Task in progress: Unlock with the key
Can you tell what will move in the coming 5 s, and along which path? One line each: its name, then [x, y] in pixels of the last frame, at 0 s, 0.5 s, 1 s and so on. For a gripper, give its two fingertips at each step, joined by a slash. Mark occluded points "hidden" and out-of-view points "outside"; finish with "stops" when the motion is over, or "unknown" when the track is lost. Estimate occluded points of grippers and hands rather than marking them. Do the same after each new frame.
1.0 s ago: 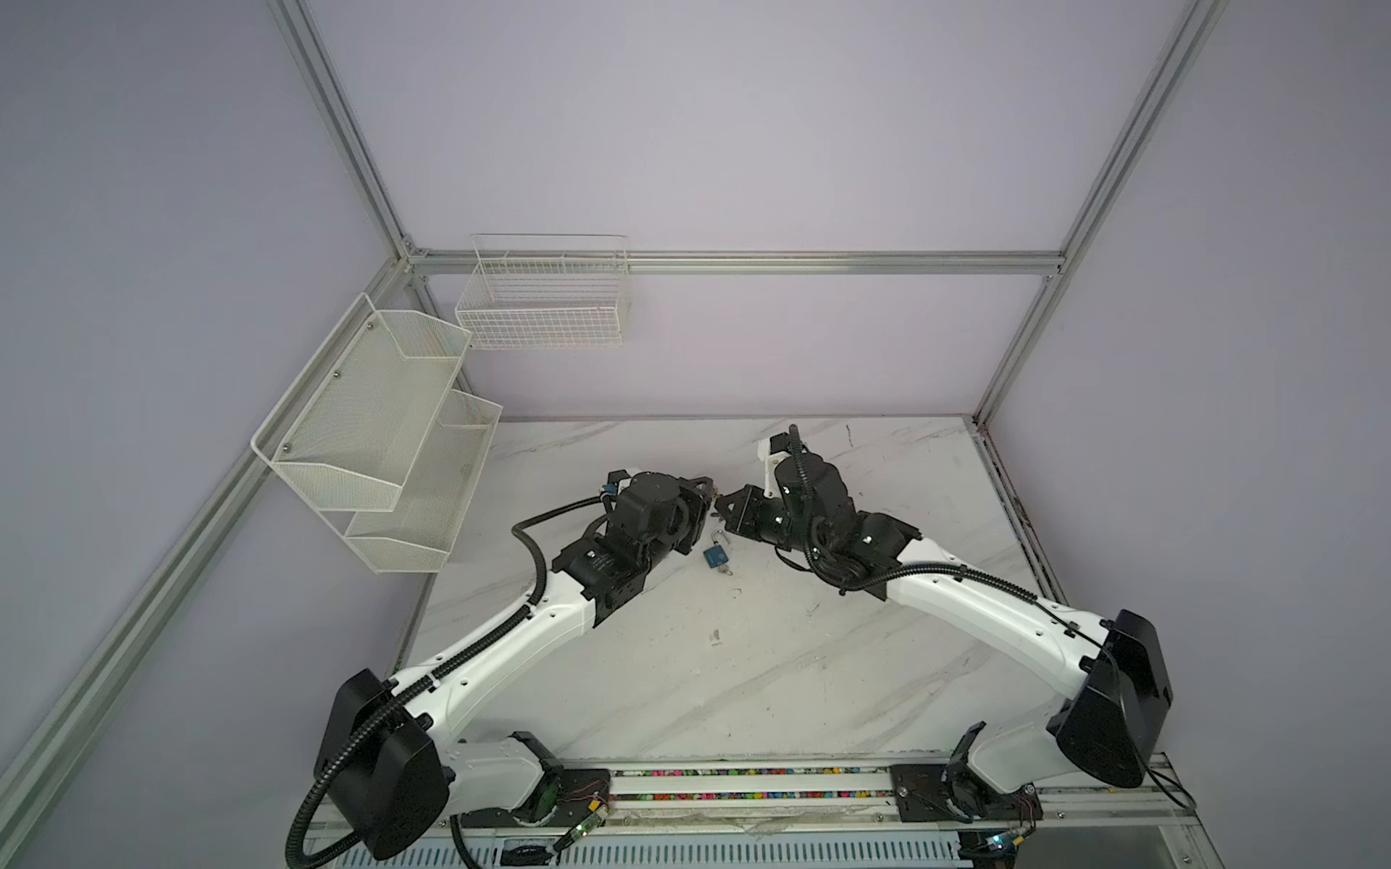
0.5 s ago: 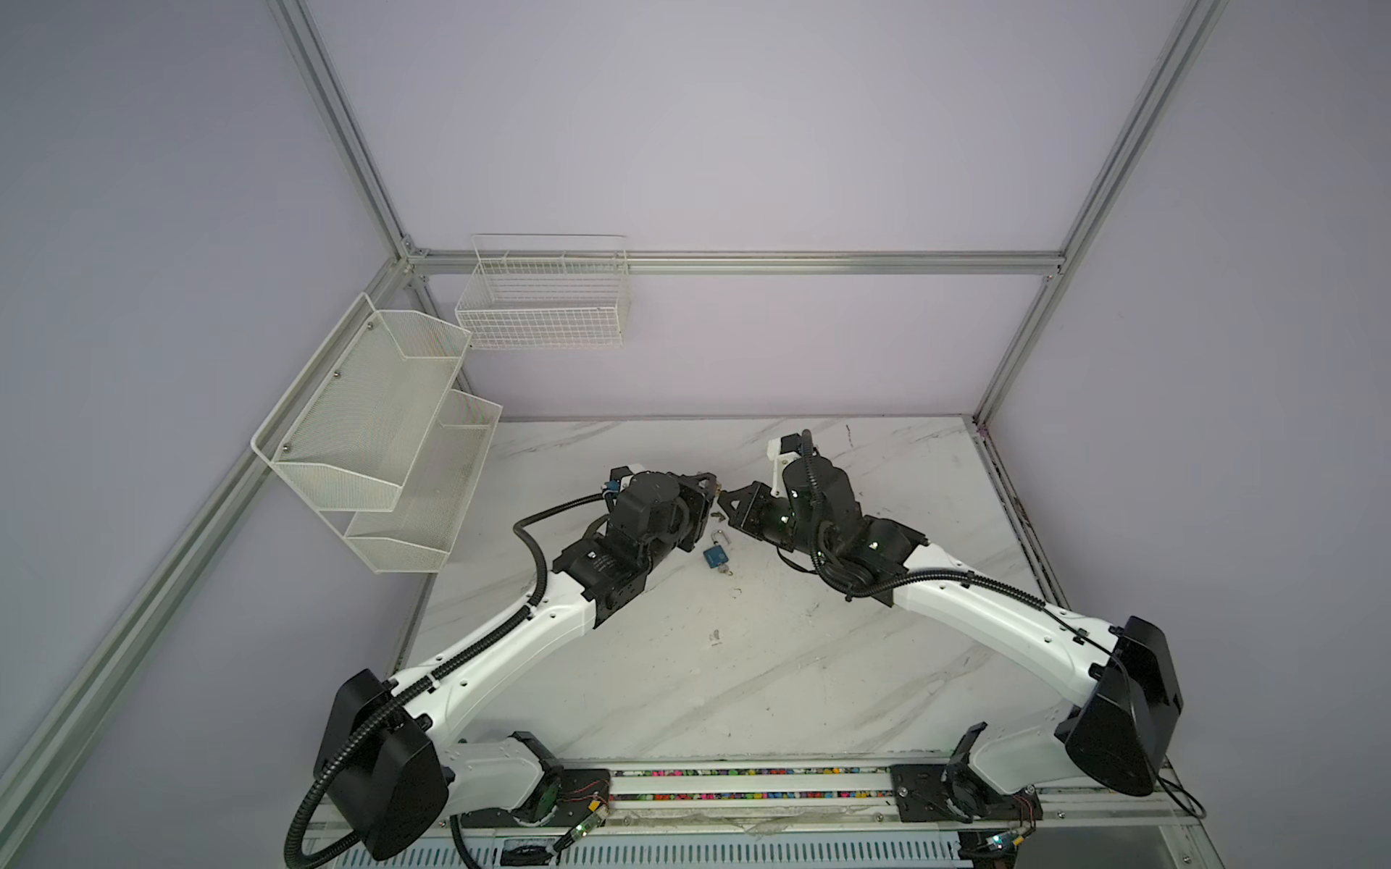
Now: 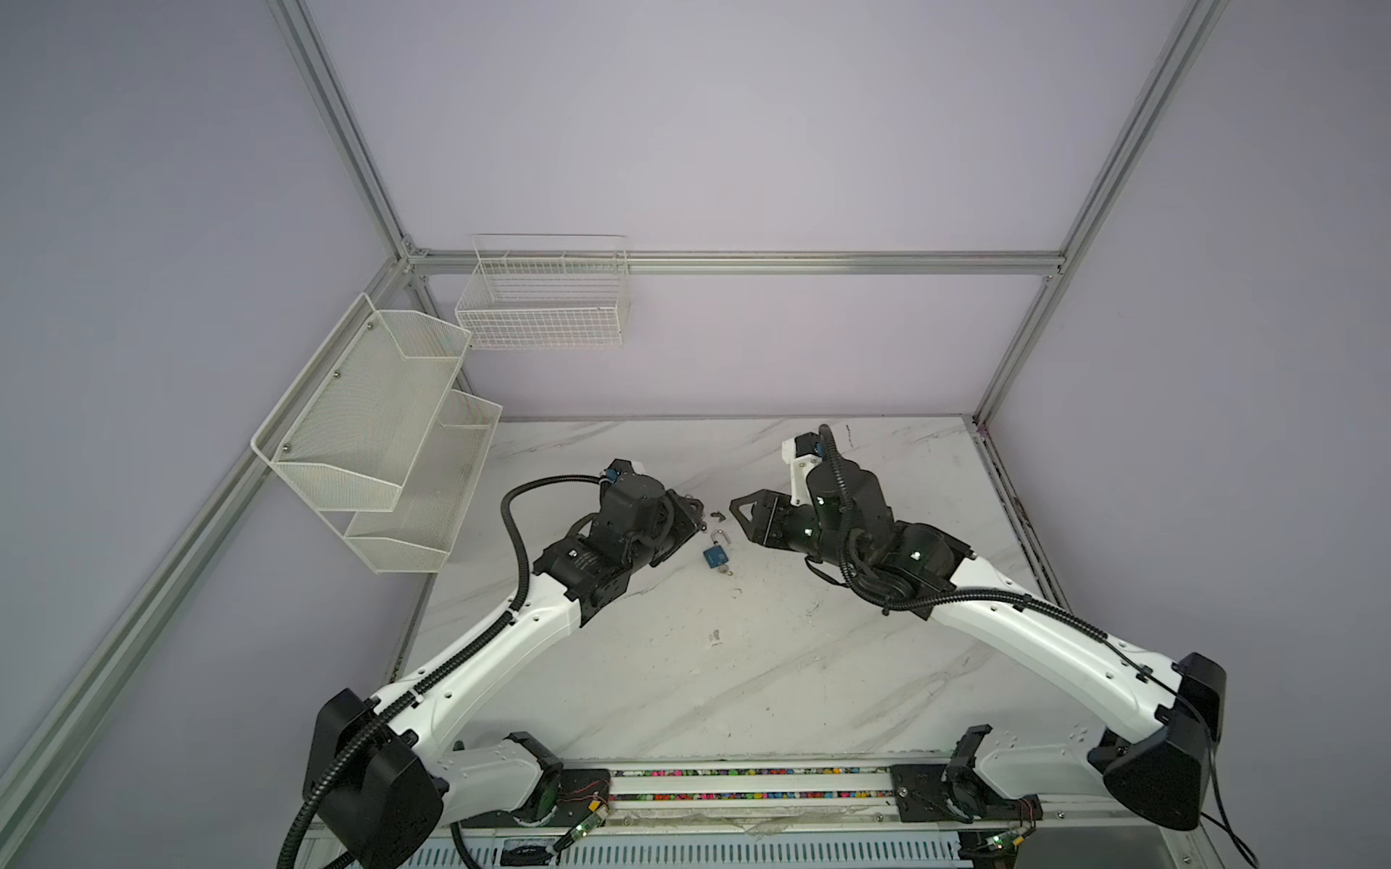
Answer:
brass padlock: hidden [702, 524] [716, 524] [729, 524] [735, 527] [740, 531] [741, 531] [743, 530] [743, 530] [754, 539] hidden
left gripper: [693, 508]/[702, 519] [695, 522]/[710, 525] [709, 522]/[723, 528] [723, 521]/[736, 530] [729, 525]/[742, 533] [732, 527]/[745, 538] [733, 525]/[745, 536] [735, 526]/[748, 537] [735, 524]/[748, 534] [743, 536]/[758, 541] [768, 557]/[783, 562]
right gripper: [730, 502]/[730, 508] [746, 500]/[746, 506] [737, 502]/[740, 512] [729, 504]/[733, 517] [733, 506]/[738, 520] [744, 506]/[750, 523] [753, 509]/[760, 522] [756, 511]/[763, 521] [756, 519]/[761, 528] [815, 492]/[819, 504] [850, 489]/[850, 502]

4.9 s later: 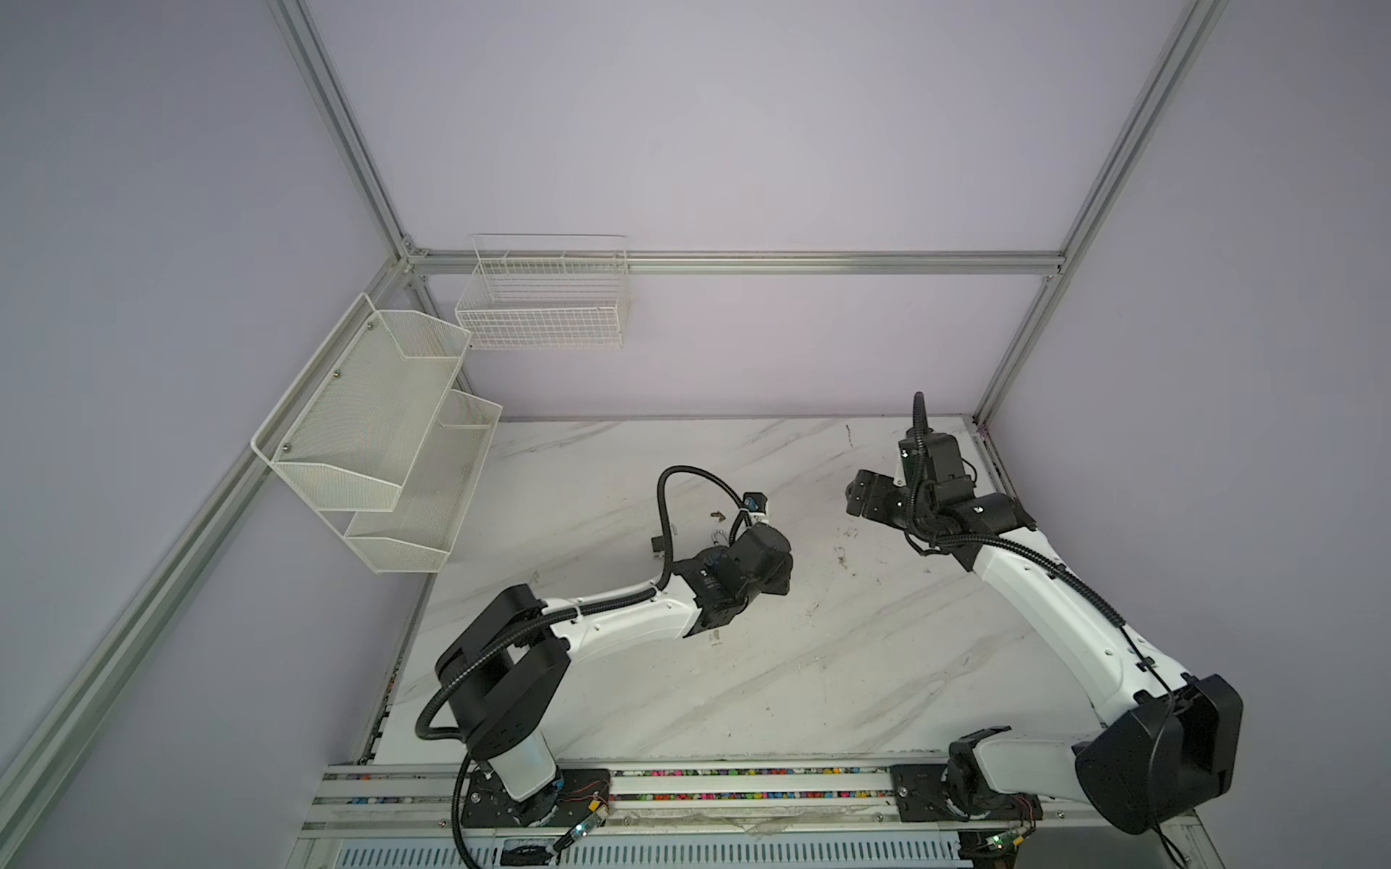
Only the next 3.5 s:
left gripper: [767, 556]/[782, 561] [772, 562]/[787, 566] [771, 564]/[789, 569] [768, 563]/[790, 569] [744, 532]/[768, 541] [658, 491]/[685, 502] [539, 552]/[585, 554] [528, 541]/[587, 534]
right gripper: [848, 489]/[848, 502] [860, 487]/[861, 502] [864, 488]/[866, 502] [863, 489]/[865, 502] [874, 474]/[872, 492] [898, 458]/[885, 484] [893, 502]/[880, 528] [882, 502]/[928, 511]

